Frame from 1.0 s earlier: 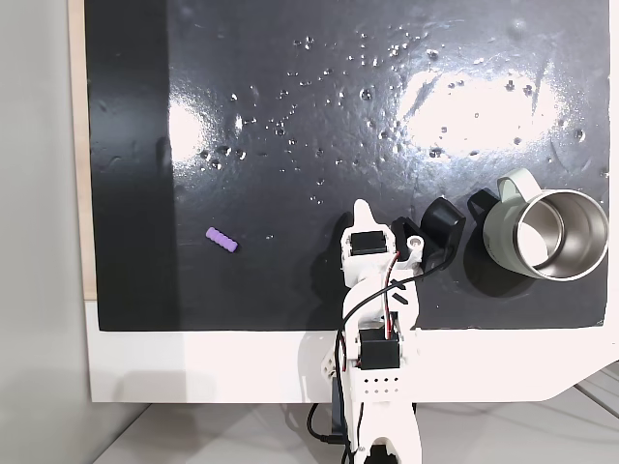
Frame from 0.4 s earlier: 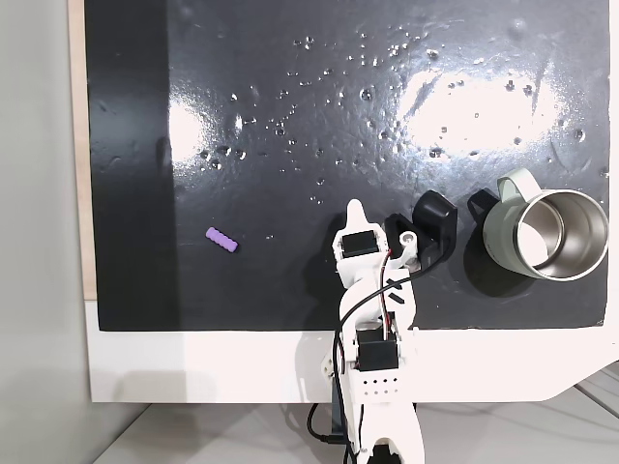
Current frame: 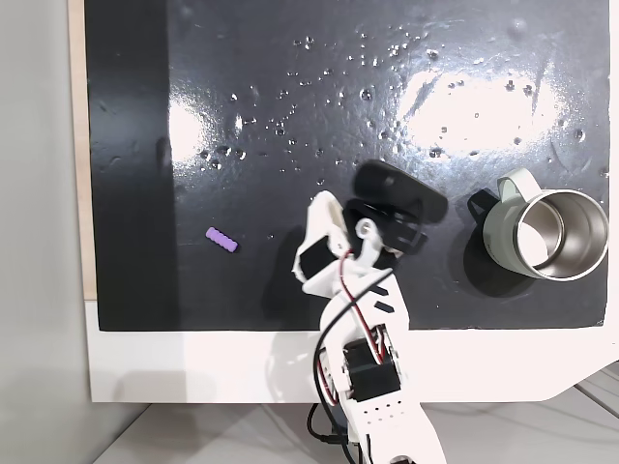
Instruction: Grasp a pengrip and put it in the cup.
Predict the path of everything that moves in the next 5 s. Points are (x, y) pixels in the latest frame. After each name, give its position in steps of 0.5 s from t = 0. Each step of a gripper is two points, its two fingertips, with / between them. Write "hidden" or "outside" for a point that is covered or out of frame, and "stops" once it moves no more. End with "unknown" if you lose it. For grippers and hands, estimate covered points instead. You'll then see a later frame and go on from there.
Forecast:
purple pen grip: (221, 240) hidden hidden hidden hidden hidden hidden hidden hidden hidden (554, 182)
gripper: (320, 192)/(320, 192) (229, 193)/(229, 193) (217, 209)/(215, 210) (230, 205)/(229, 205) (239, 220)/(238, 221) (237, 227)/(218, 246) (233, 227)/(213, 248) (231, 224)/(228, 226) (230, 225)/(229, 226) (342, 194)/(341, 194) (556, 181)/(555, 180)

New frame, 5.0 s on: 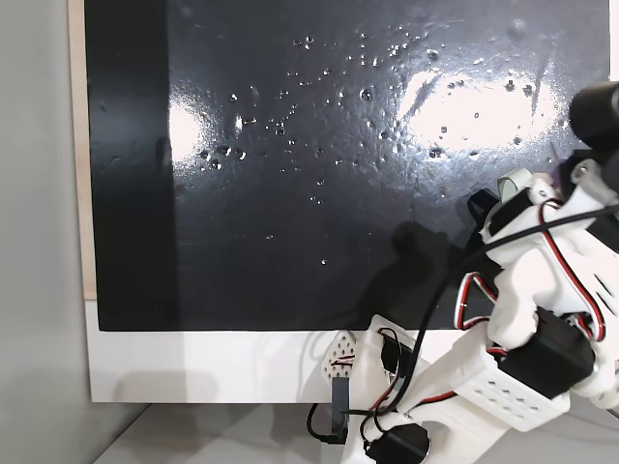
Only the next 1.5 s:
purple pen grip: (554, 182) hidden (590, 220) hidden
gripper: (556, 181)/(555, 180) (610, 221)/(609, 220) (592, 229)/(590, 225) (593, 229)/(553, 181)

